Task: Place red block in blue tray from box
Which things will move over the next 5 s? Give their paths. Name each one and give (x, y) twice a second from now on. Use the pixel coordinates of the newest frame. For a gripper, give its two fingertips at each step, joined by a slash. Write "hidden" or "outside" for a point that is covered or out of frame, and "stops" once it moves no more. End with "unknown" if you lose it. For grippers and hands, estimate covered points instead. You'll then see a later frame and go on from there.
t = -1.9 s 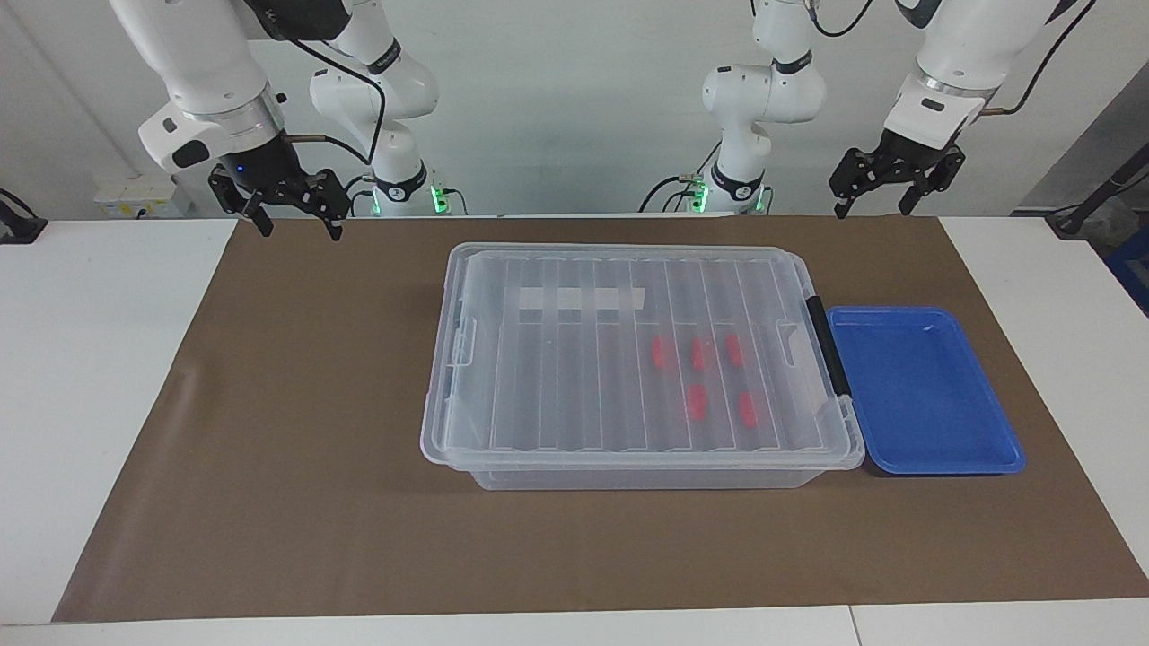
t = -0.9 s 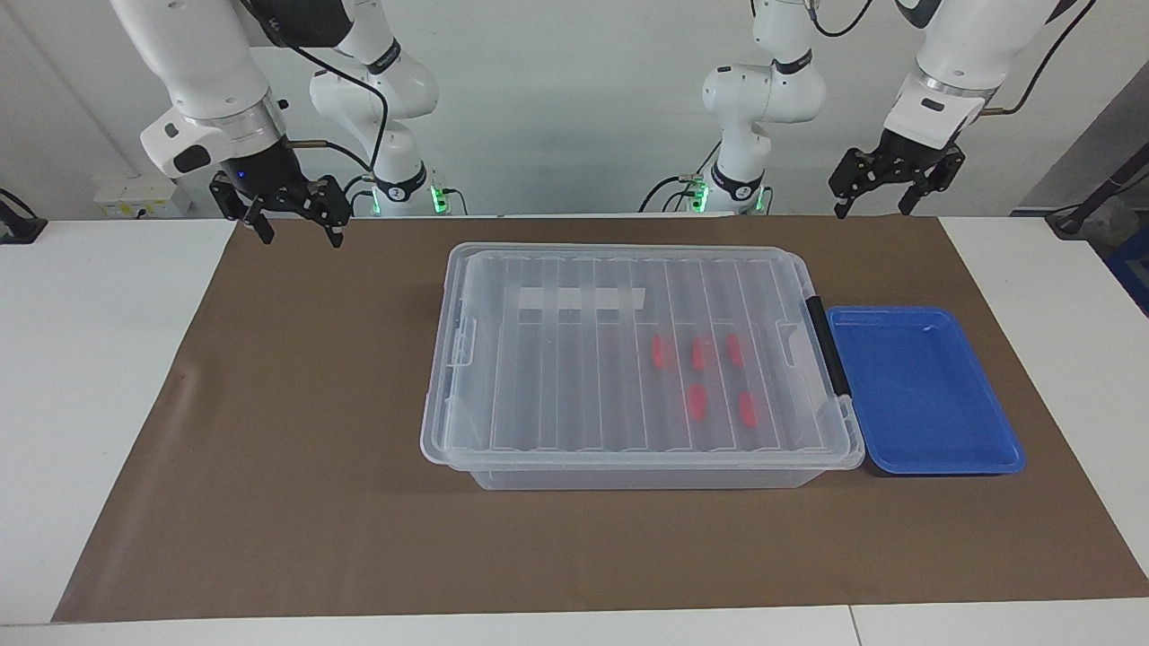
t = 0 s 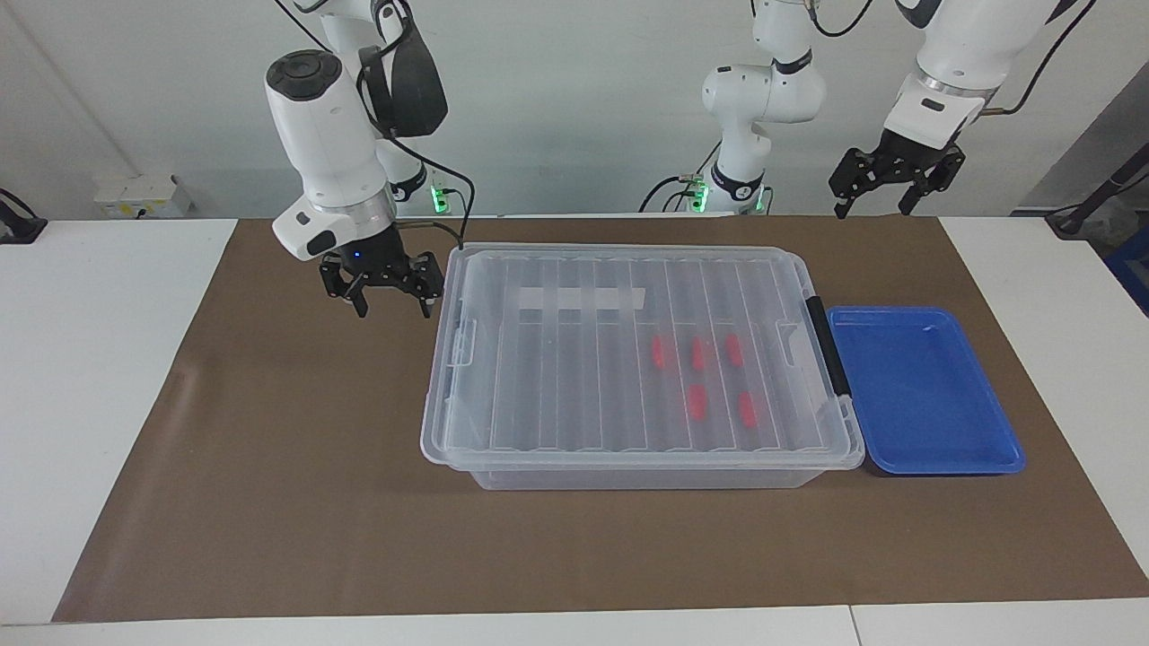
clear plastic box lid: (630, 346) (630, 346) (630, 346) (619, 346) (601, 345) (564, 345) (551, 345) (549, 345) (548, 345) (521, 345) (485, 343)
robot's left gripper: (845, 213)/(905, 208) (845, 213)/(905, 208) (845, 213)/(905, 208) (845, 213)/(905, 208) (845, 213)/(905, 208) (841, 213)/(901, 208) (820, 221)/(878, 213) (810, 234)/(866, 226) (808, 242)/(863, 234) (801, 270)/(856, 261) (748, 338)/(801, 329)
robot's right gripper: (366, 313)/(425, 314) (393, 333)/(449, 334) (404, 340)/(459, 341) (389, 344)/(444, 345) (360, 351)/(416, 348) (329, 353)/(385, 347) (320, 350)/(376, 342) (333, 332)/(389, 323) (328, 329)/(382, 320) (297, 334)/(352, 321) (260, 338)/(316, 321)

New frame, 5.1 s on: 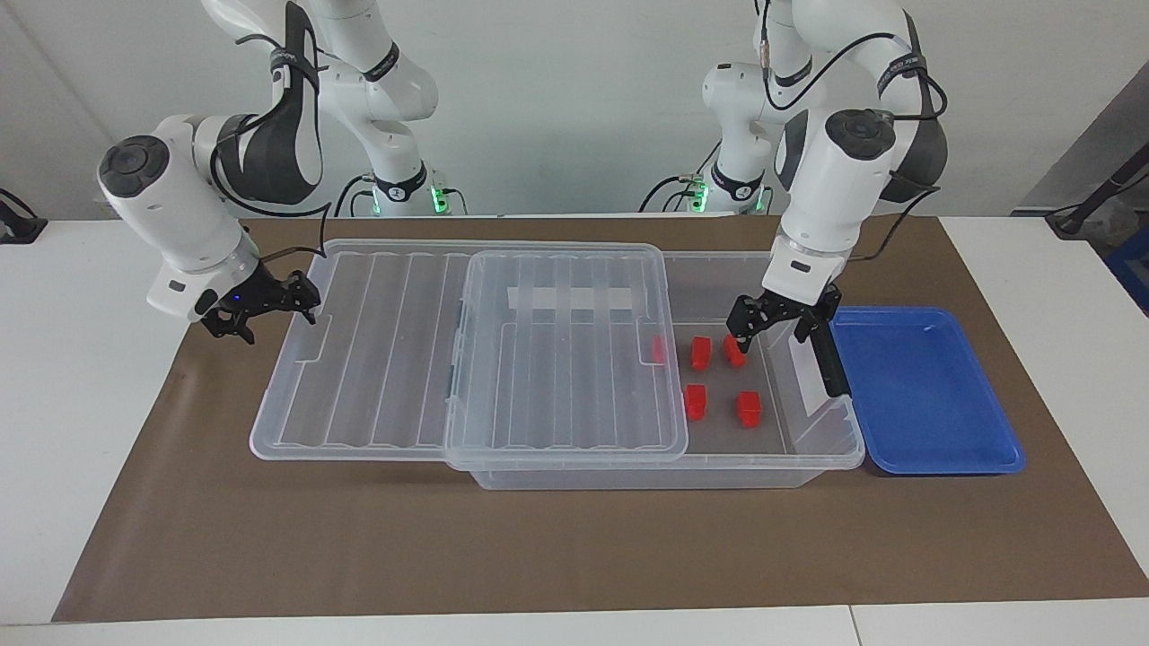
red block: (749, 409) (749, 409) (749, 409) (749, 409) (749, 409) (749, 409) (749, 409) (750, 407) (760, 386) (820, 324) (924, 301)
robot's left gripper: (746, 347)/(799, 337) (737, 369)/(788, 359) (723, 385)/(771, 376) (717, 398)/(764, 390) (730, 400)/(778, 395) (725, 409)/(772, 405) (737, 412)/(755, 410) (739, 407)/(758, 406) (752, 370)/(771, 367) (813, 299)/(835, 296) (929, 286)/(951, 285)
robot's right gripper: (256, 338)/(312, 321) (245, 338)/(301, 319) (256, 318)/(314, 303) (279, 266)/(340, 265) (258, 244)/(322, 247) (252, 241)/(316, 246) (248, 239)/(312, 245) (254, 245)/(317, 250) (257, 242)/(319, 248) (257, 241)/(320, 247) (258, 250)/(307, 255)

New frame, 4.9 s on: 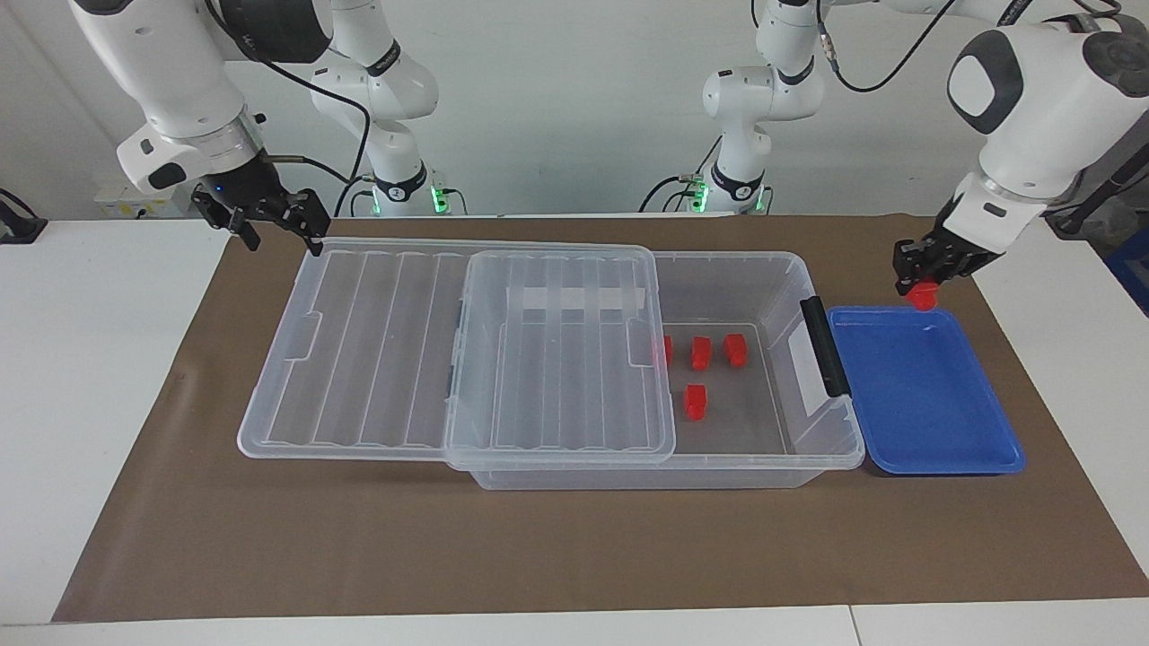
clear plastic box lid: (469, 343) (469, 343) (469, 343) (469, 343) (469, 343) (469, 343) (469, 343) (474, 343) (503, 343) (546, 343) (564, 343)
red block: (921, 294) (931, 316) (938, 336) (935, 347) (911, 360) (912, 375) (919, 386) (908, 395) stops
robot's left gripper: (906, 289)/(928, 287) (923, 315)/(944, 314) (931, 333)/(952, 332) (919, 348)/(938, 347) (886, 361)/(904, 360) (902, 375)/(920, 374) (906, 387)/(923, 387) (899, 394)/(917, 393) (894, 395)/(923, 394) (884, 393)/(931, 391) (908, 357)/(958, 357)
robot's right gripper: (256, 244)/(317, 250) (264, 279)/(277, 281) (255, 318)/(255, 318) (262, 335)/(263, 335) (274, 335)/(274, 336) (271, 336)/(272, 336) (264, 342)/(264, 342) (270, 343)/(270, 343) (307, 342)/(308, 342) (350, 336)/(350, 336) (381, 332)/(382, 332)

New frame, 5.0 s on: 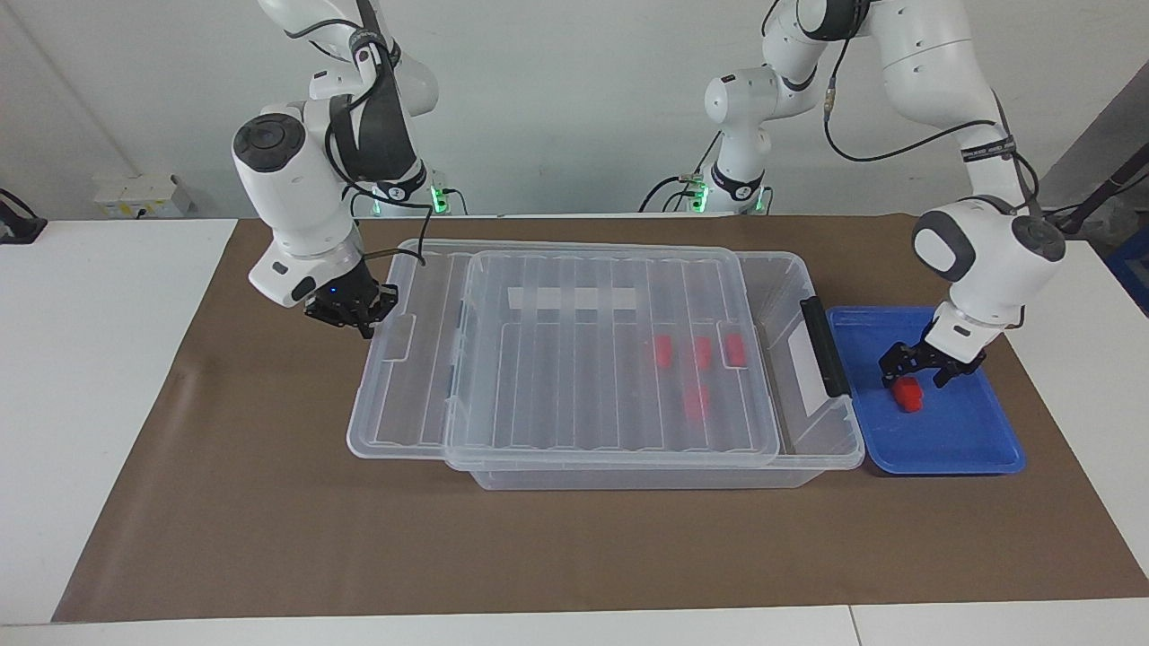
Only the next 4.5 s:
clear plastic box lid: (564, 343) (600, 344) (625, 345) (637, 345) stops
robot's left gripper: (908, 357)/(958, 357) (922, 266)/(977, 268) (900, 250)/(960, 256) (894, 232)/(958, 234) (856, 231)/(919, 235) (854, 229)/(917, 233) (835, 231)/(898, 237) (840, 232)/(904, 236) (835, 245)/(899, 249) (839, 248)/(904, 253)
robot's right gripper: (381, 332)/(382, 332) (410, 326)/(411, 326) (434, 320)/(434, 320) (443, 317)/(443, 317) (445, 316)/(446, 316) (393, 301)/(394, 301) (306, 298)/(308, 298) (242, 271)/(288, 275) (231, 239)/(296, 245) (233, 240)/(298, 245)

